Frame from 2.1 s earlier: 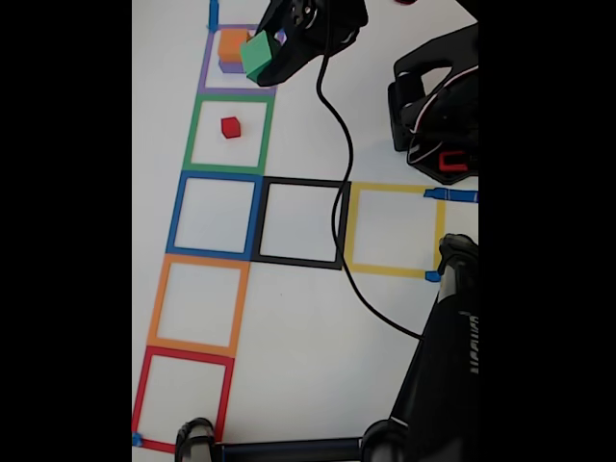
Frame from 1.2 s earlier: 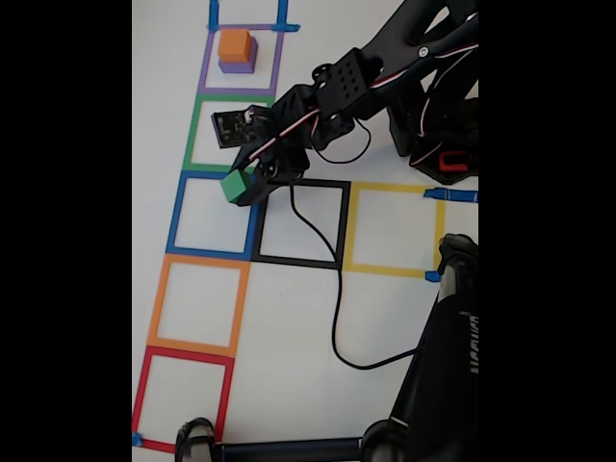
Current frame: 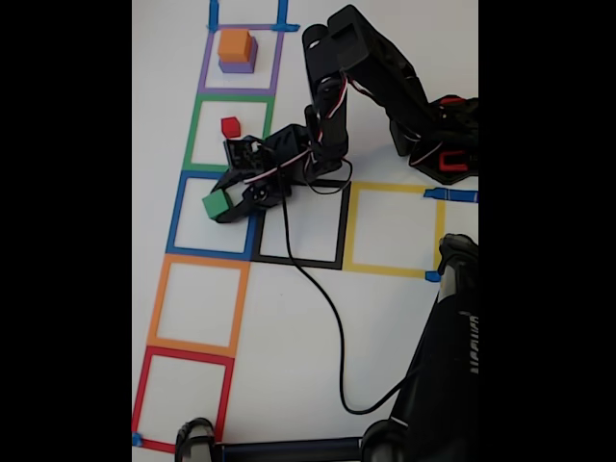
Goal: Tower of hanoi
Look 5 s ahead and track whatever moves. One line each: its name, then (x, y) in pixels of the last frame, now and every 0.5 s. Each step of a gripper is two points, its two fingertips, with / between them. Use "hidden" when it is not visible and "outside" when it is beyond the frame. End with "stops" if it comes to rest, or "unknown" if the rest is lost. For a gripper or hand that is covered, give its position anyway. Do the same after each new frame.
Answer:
black robot gripper: (212, 192)/(218, 220) (210, 173)/(214, 197) (209, 155)/(211, 174) (214, 130)/(215, 145) (247, 78)/(248, 93) (262, 55)/(260, 82) (244, 75)/(238, 120) (232, 87)/(225, 134) (233, 96)/(225, 140) (231, 102)/(224, 143) (232, 109)/(226, 146)

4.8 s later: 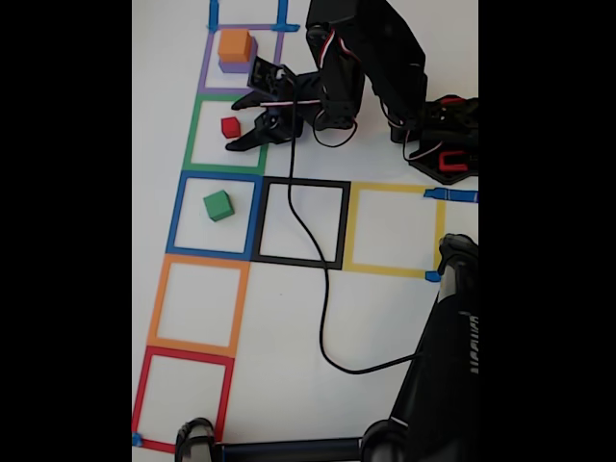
red cube: (230, 127) (230, 127) (230, 127) (228, 125) (224, 123) (220, 120) (228, 108) (233, 118) (232, 164) (220, 190) (211, 198)
black robot gripper: (232, 108)/(226, 147) (231, 110)/(225, 144) (230, 113)/(225, 141) (226, 112)/(222, 138) (222, 110)/(219, 135) (217, 108)/(215, 132) (223, 95)/(225, 124) (227, 105)/(233, 135) (226, 152)/(232, 178) (215, 179)/(220, 203) (205, 187)/(210, 210)

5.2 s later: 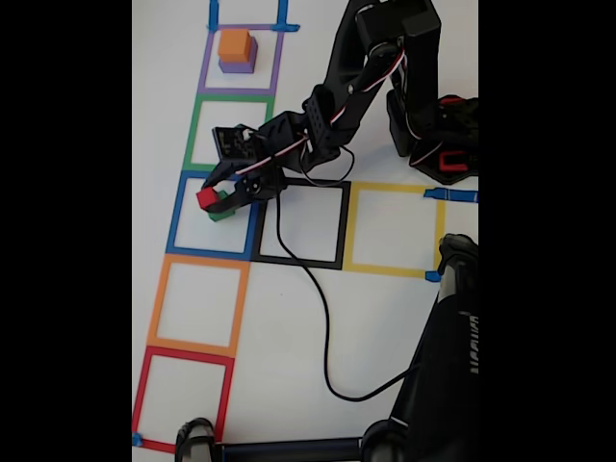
black robot gripper: (202, 188)/(207, 210) (203, 188)/(208, 210) (204, 188)/(209, 211) (207, 188)/(212, 211) (198, 182)/(204, 209) (189, 177)/(196, 208) (201, 88)/(206, 110) (209, 35)/(212, 51) outside outside (244, 0)/(223, 44)

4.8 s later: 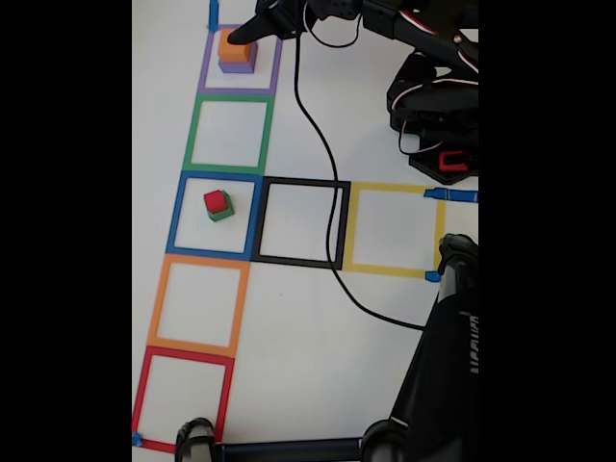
orange cube: (234, 45) (234, 45) (234, 45) (234, 45) (234, 45) (234, 45) (234, 46) (233, 46) (232, 45) (231, 44) (221, 37)
black robot gripper: (248, 0)/(228, 39) (239, 0)/(215, 51) (247, 0)/(217, 57) (242, 10)/(215, 66) (241, 18)/(215, 73) (242, 24)/(218, 75) (242, 26)/(218, 73) (241, 28)/(218, 70) (240, 28)/(220, 65) (240, 29)/(222, 60) (230, 21)/(213, 52)

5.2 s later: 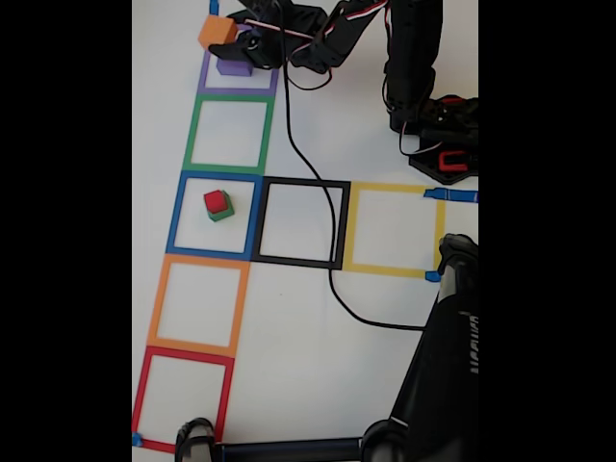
orange cube: (218, 34) (212, 28) (217, 27) (233, 36) (231, 68) (229, 100) (228, 120) (227, 121) (229, 121) stops
black robot gripper: (226, 17)/(209, 49) (221, 8)/(207, 45) (224, 4)/(215, 46) (235, 13)/(231, 59) (233, 47)/(229, 89) (231, 81)/(227, 119) (230, 102)/(225, 137) stops

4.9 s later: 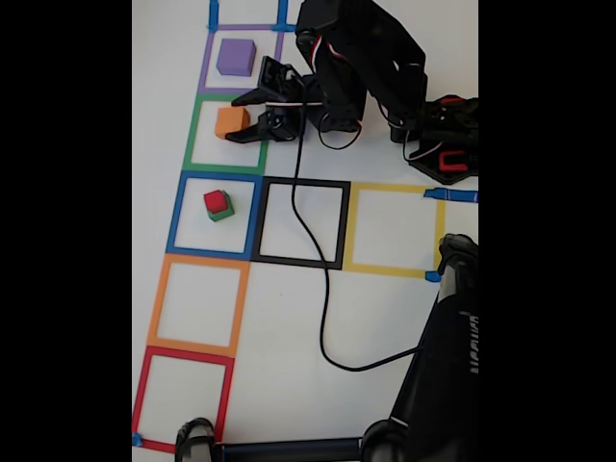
black robot gripper: (231, 104)/(225, 137) (224, 90)/(217, 119) (220, 77)/(214, 103) (233, 73)/(231, 94) (246, 68)/(248, 85) (239, 87)/(247, 119) (218, 121)/(233, 182) (216, 148)/(234, 210) (213, 161)/(233, 221) (211, 174)/(231, 231) (206, 184)/(227, 239)

